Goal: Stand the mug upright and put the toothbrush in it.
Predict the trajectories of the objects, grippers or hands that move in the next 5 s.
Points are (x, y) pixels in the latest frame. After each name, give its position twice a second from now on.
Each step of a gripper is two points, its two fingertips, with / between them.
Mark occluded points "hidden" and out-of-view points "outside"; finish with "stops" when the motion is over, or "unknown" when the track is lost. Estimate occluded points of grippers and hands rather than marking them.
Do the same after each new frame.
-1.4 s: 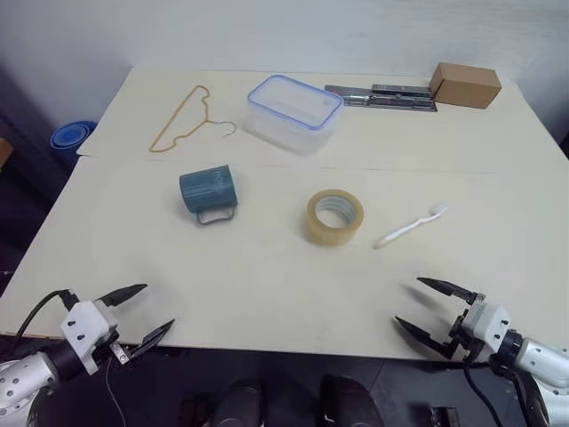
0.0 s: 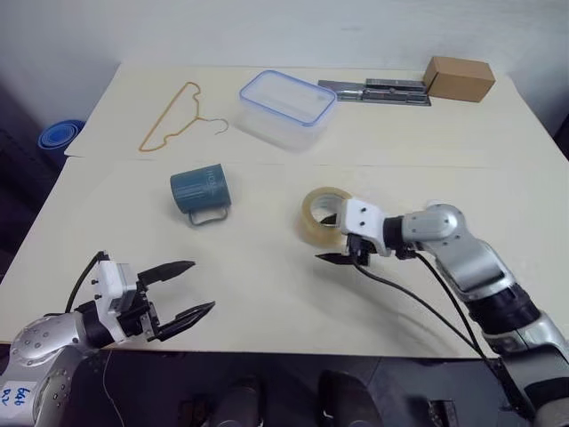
roll of clear packing tape: (326, 216) (414, 219) (525, 222) (534, 238) (536, 239) stops
teal mug: (200, 192) (199, 193) (197, 193) (198, 194) (198, 193) (206, 188) (215, 196) (249, 203) (283, 210) (301, 214) (302, 214)
left gripper: (196, 263)/(215, 302) (215, 253)/(233, 296) (237, 241)/(252, 287) (171, 255)/(196, 288) (177, 223)/(198, 257) (212, 208)/(229, 235) (233, 211)/(238, 216) (253, 220)/(261, 238) (274, 229)/(283, 260) (251, 238)/(262, 277) (215, 240)/(232, 280)
right gripper: (319, 222)/(315, 256) (408, 222)/(400, 239) (520, 223)/(505, 232) (457, 227)/(437, 262) (390, 243)/(372, 287) (376, 247)/(357, 292) (377, 246)/(357, 290) (397, 243)/(374, 285) (417, 240)/(391, 280) (451, 250)/(422, 285) (431, 236)/(417, 253)

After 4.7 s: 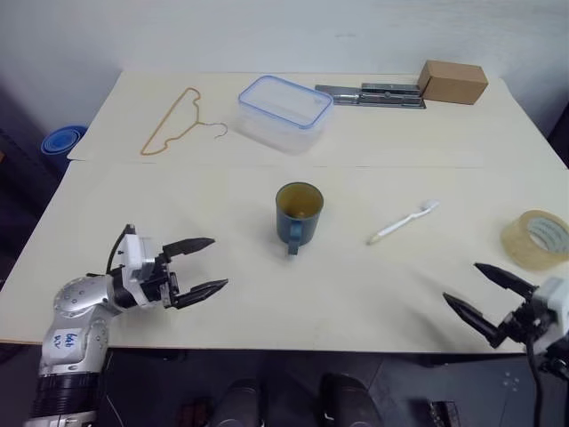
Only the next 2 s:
white toothbrush: (404, 222) (408, 224) (405, 225) (365, 157) (333, 104)
left gripper: (215, 240)/(229, 280) (215, 239)/(235, 279) (221, 247)/(240, 290) (223, 240)/(243, 285) (221, 234)/(242, 278)
right gripper: (474, 263)/(443, 294) (402, 218)/(399, 226) (397, 218)/(394, 224) (365, 153)/(357, 158) (338, 104)/(325, 109)

